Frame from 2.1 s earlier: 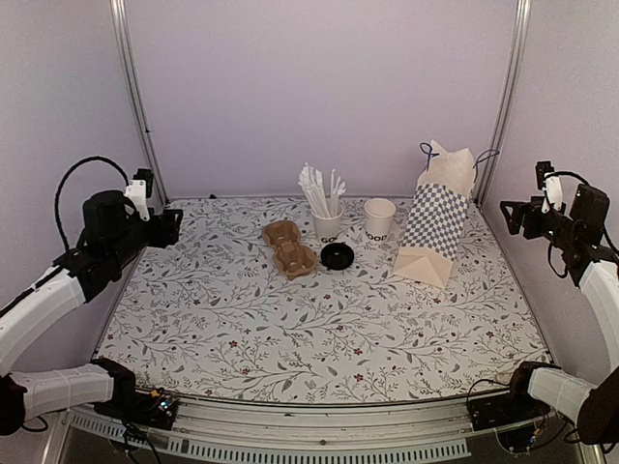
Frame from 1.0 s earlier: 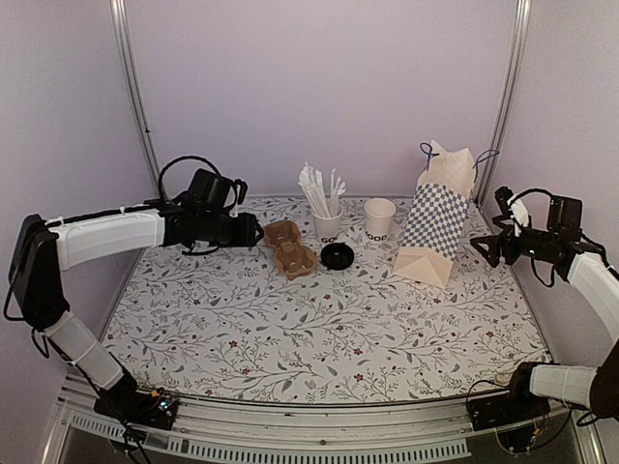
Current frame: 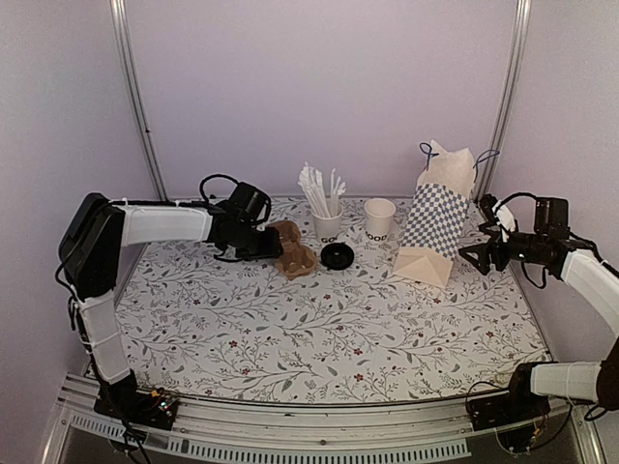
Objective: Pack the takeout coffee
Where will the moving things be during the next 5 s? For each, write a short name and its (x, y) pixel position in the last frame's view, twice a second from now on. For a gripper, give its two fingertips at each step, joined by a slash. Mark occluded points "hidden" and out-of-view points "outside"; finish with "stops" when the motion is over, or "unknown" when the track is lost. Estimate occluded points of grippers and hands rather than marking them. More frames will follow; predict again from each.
brown cardboard cup carrier: (289, 248) (289, 248) (289, 248) (285, 248) (263, 247) stops
checkered paper bag: (436, 217) (436, 217) (436, 217) (436, 217) (436, 217) (436, 217) (438, 215) (444, 210) (452, 206) stops
robot's left gripper: (267, 254)/(282, 252) (267, 254)/(281, 253) (267, 255)/(279, 256) (261, 252)/(273, 252) (227, 235)/(241, 235) (241, 194)/(257, 195) (217, 194)/(237, 199) (214, 182)/(233, 185) stops
robot's right gripper: (461, 251)/(480, 228) (458, 254)/(477, 231) (456, 256)/(475, 233) (456, 256)/(476, 233) (456, 257)/(476, 233) (423, 276)/(431, 249) (374, 233)/(376, 229) (410, 234)/(412, 231) (387, 212)/(394, 200) (375, 225)/(381, 213) (375, 226)/(379, 218)

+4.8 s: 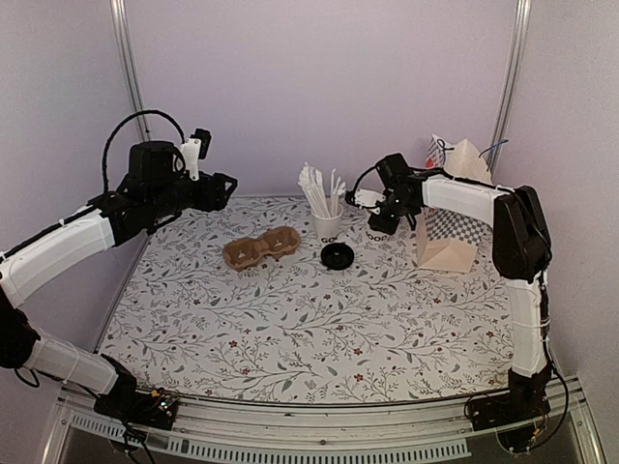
white paper coffee cup: (378, 219) (381, 219) (393, 237) (357, 287) (341, 315) stops
robot's left gripper: (210, 179)/(235, 183) (208, 179)/(233, 183) (208, 181)/(233, 185) (209, 184)/(234, 188) (209, 185)/(234, 189) (211, 186)/(235, 190) (242, 207)/(260, 210) (290, 258)/(307, 261) (304, 264)/(322, 264) (309, 259)/(326, 256) (311, 257)/(322, 255)
robot's right gripper: (374, 228)/(379, 216) (378, 227)/(379, 227) (388, 242)/(388, 241) (357, 293)/(357, 293) (339, 329)/(339, 328) (343, 329)/(340, 318) (384, 303)/(383, 290) (427, 297)/(432, 283) (423, 292)/(428, 277) stops

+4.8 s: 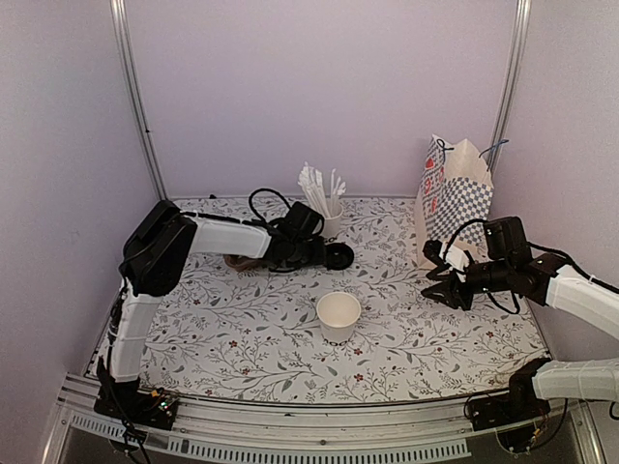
black plastic cup lid: (337, 256) (331, 250) (334, 258) (320, 242) (305, 225) (306, 211) (301, 209) (293, 204) (291, 203) (289, 203) (305, 217)
robot's left gripper: (310, 257)/(324, 254) (312, 259)/(322, 257) (316, 258)/(321, 257) (299, 252)/(304, 251) (291, 223)/(295, 222) (299, 205)/(301, 205) (299, 205)/(300, 204) (292, 201)/(292, 200) (292, 204)/(292, 203) (294, 204)/(293, 203) (289, 221)/(289, 215)
robot's right gripper: (423, 293)/(428, 277) (423, 293)/(428, 278) (422, 294)/(428, 279) (422, 295)/(428, 279) (414, 269)/(423, 237) (365, 234)/(362, 199) (324, 243)/(323, 203) (300, 227)/(305, 187) (293, 230)/(298, 192) (288, 226)/(295, 197) (300, 236)/(307, 207)

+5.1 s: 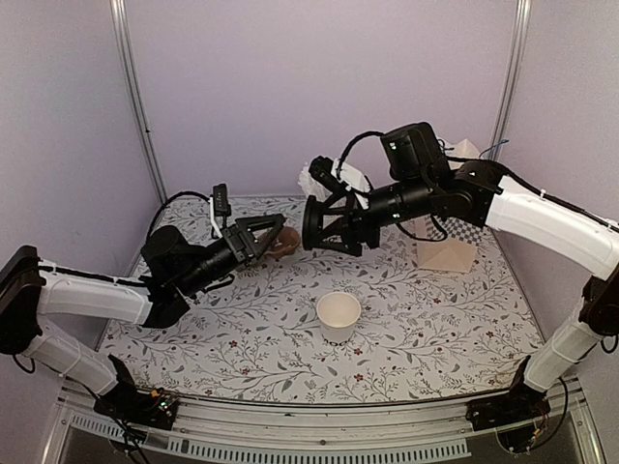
black plastic cup lid: (311, 222) (386, 283) (413, 319) (413, 327) (413, 326) (413, 326) (413, 326) (411, 318) (386, 257) (351, 283) (341, 295)
robot's left gripper: (280, 223)/(282, 217) (234, 208)/(247, 204) (241, 184)/(258, 177) (234, 215)/(246, 207) (232, 205)/(242, 197) (232, 206)/(242, 197) (230, 205)/(240, 196) (230, 206)/(240, 197) (229, 209)/(240, 200) (228, 209)/(238, 200) (226, 204)/(236, 195)
robot's right gripper: (313, 241)/(321, 212) (405, 307)/(413, 281) (418, 332)/(423, 305) (406, 326)/(415, 295) (412, 330)/(423, 300) (409, 335)/(420, 306) (410, 336)/(420, 312) (410, 329)/(419, 307) (387, 265)/(393, 240) (355, 297)/(352, 268) (345, 308)/(341, 280)

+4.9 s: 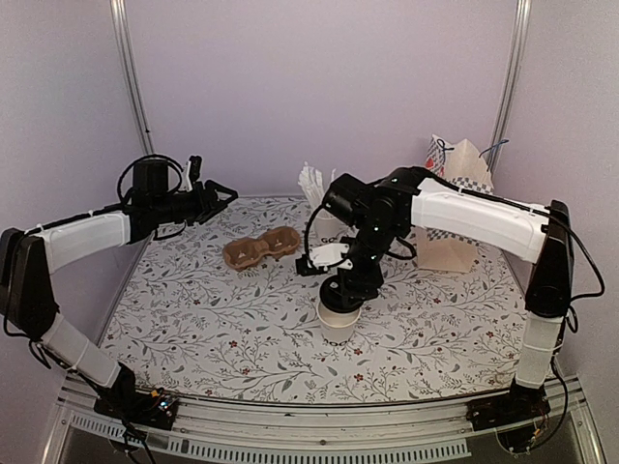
black plastic cup lid: (340, 294) (342, 303) (340, 306) stops
robot's left gripper: (226, 204)/(236, 195) (226, 204)/(236, 195) (225, 204)/(235, 195) (225, 204)/(235, 195) (225, 203)/(235, 195) (225, 203)/(235, 195) (225, 203)/(235, 195) (225, 203)/(234, 194) (225, 203)/(234, 194) (225, 203)/(235, 195) (249, 201)/(261, 197)
robot's right gripper: (346, 306)/(342, 278) (347, 315)/(342, 288) (344, 317)/(338, 289) (343, 319)/(338, 291) (343, 320)/(338, 292) (342, 322)/(337, 294) (338, 315)/(333, 286) (341, 320)/(336, 292) (343, 322)/(337, 295) (344, 324)/(338, 292) (344, 310)/(338, 274)

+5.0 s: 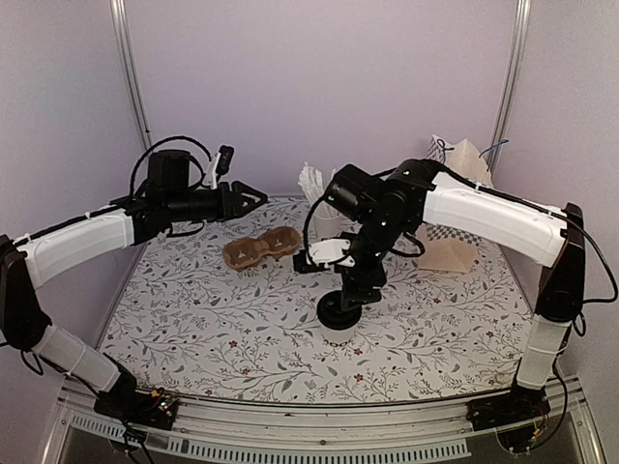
white paper coffee cup: (339, 319) (339, 319) (339, 319) (338, 319) (337, 319) (335, 318) (327, 316) (323, 312) stops
black plastic cup lid: (339, 309) (339, 309) (339, 309) (339, 309) (337, 309) (335, 308) (327, 306) (323, 302) stops
robot's left gripper: (254, 203)/(266, 200) (288, 275)/(303, 274) (316, 294)/(331, 293) (322, 298)/(334, 297) (326, 297)/(335, 296) (322, 297)/(334, 297) (318, 275)/(339, 277) (293, 294)/(316, 291) (297, 303)/(319, 297) (287, 303)/(303, 296) (305, 295)/(321, 288)
robot's right gripper: (345, 308)/(339, 271) (371, 289)/(376, 267) (376, 285)/(378, 278) (364, 302)/(365, 301) (359, 309)/(359, 310) (356, 307)/(357, 308) (360, 304)/(362, 302) (351, 279)/(354, 274) (351, 290)/(353, 287) (346, 285)/(349, 284) (345, 291)/(348, 292)

